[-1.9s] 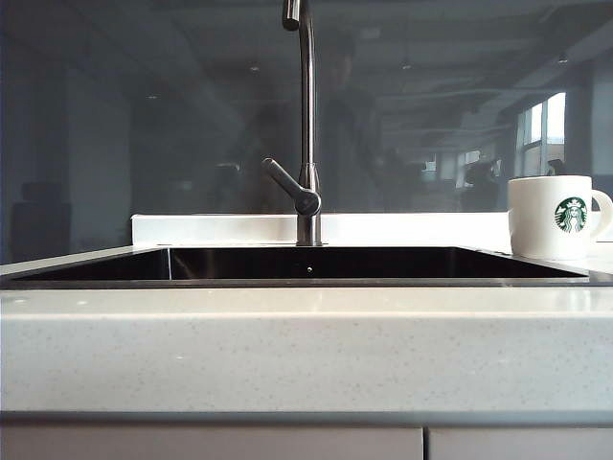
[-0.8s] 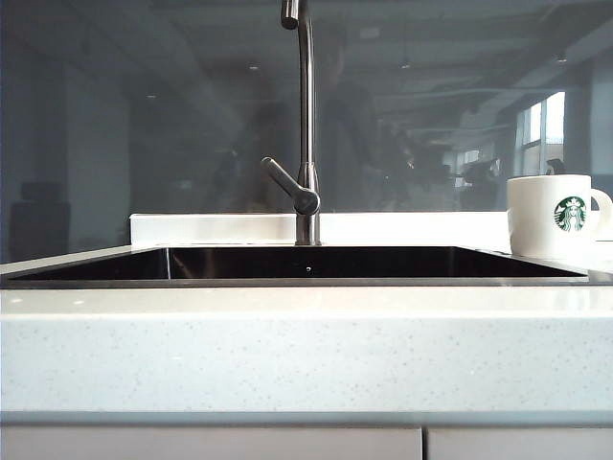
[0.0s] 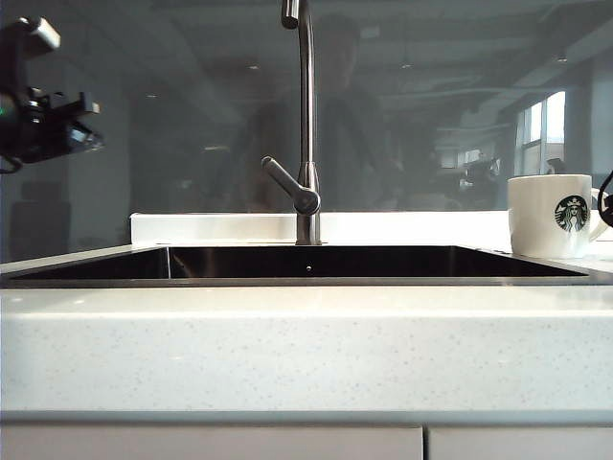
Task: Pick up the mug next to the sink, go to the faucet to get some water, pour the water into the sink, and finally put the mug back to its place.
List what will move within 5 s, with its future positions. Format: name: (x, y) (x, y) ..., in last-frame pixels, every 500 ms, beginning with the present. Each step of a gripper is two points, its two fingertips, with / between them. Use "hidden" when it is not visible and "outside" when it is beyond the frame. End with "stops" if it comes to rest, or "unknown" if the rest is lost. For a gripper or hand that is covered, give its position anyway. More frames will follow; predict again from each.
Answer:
white Starbucks mug: (554, 217) (554, 216) (553, 211) (541, 175) (442, 100) (337, 71) (297, 64) stops
robot's left gripper: (103, 140)/(106, 140) (116, 142)/(119, 141) (115, 142)/(118, 141) (119, 149)/(122, 148) (176, 180)/(185, 177) (261, 185)/(278, 176) (271, 171)/(287, 163) (281, 162)/(290, 149) (287, 164)/(292, 148) (287, 160)/(294, 146) (283, 163)/(295, 154)
robot's right gripper: (607, 221)/outside (596, 212)/outside (598, 215)/(604, 215) (598, 208)/(602, 208) (465, 119)/(468, 120) (367, 86)/(370, 86) (340, 79)/(343, 79) stops

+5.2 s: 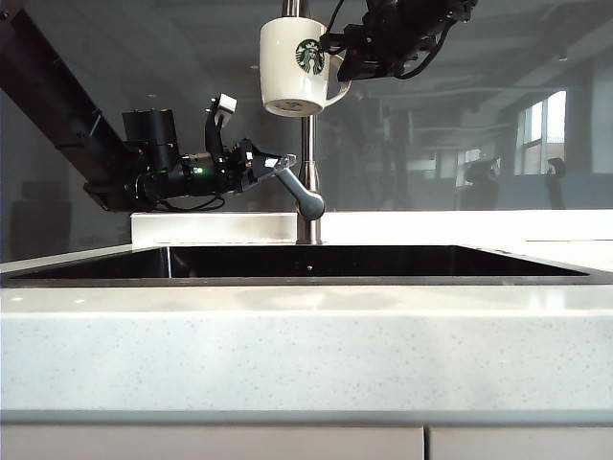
white Starbucks mug: (300, 67) (300, 68) (300, 70) (300, 72) (301, 75) (323, 82) (368, 94) (387, 96) (400, 83) (407, 65) (408, 63)
robot's left gripper: (282, 167)/(295, 159) (279, 170)/(291, 163) (272, 170)/(286, 163) (269, 169)/(286, 166) (259, 167)/(280, 165) (260, 151)/(264, 140) (236, 117)/(236, 116) (234, 66)/(234, 64) (228, 12)/(228, 11) (228, 11)/(227, 9) (227, 7)/(227, 5)
robot's right gripper: (341, 77)/(344, 77) (341, 77)/(344, 77) (341, 78)/(345, 78) (341, 79)/(345, 79) (342, 80)/(345, 80) (351, 83)/(354, 82) (404, 68)/(407, 66) (412, 69)/(413, 66) (406, 28)/(406, 25) (398, 17)/(397, 13) (393, 15)/(392, 12)

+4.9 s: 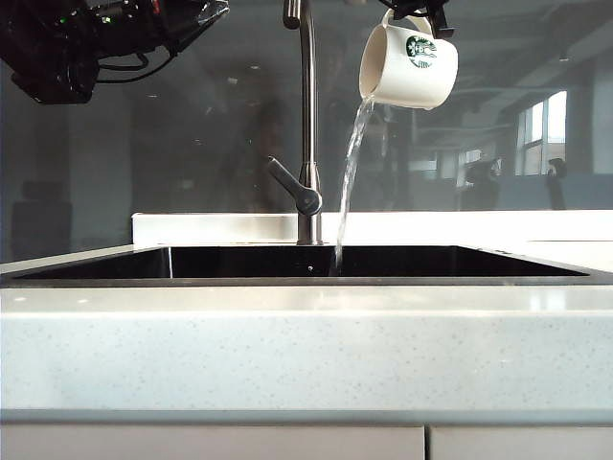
white Starbucks mug: (408, 63) (407, 60) (400, 50) (388, 40) (386, 40) (443, 81) (534, 155) (559, 201) (554, 206) (550, 215) (554, 215)
robot's right gripper: (396, 16)/(395, 12) (387, 12)/(385, 8) outside outside outside (477, 74)/(481, 72) (598, 160)/(602, 160) outside (607, 204)/(611, 203) (601, 204)/outside (608, 198)/outside

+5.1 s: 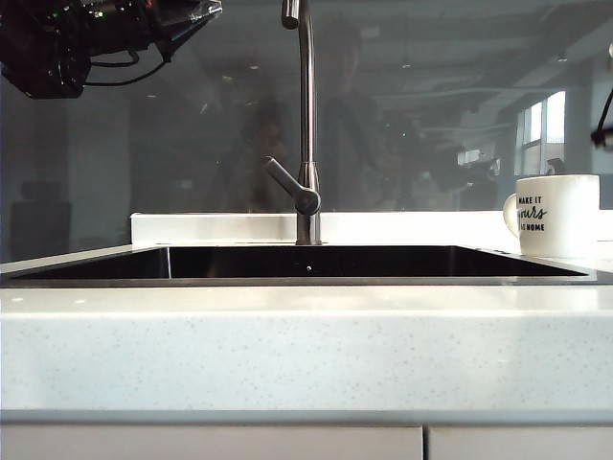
robot's left gripper: (220, 7)/(220, 4) (225, 13)/(225, 11) (227, 15)/(226, 12) (226, 15)/(225, 13) outside outside outside outside outside stops

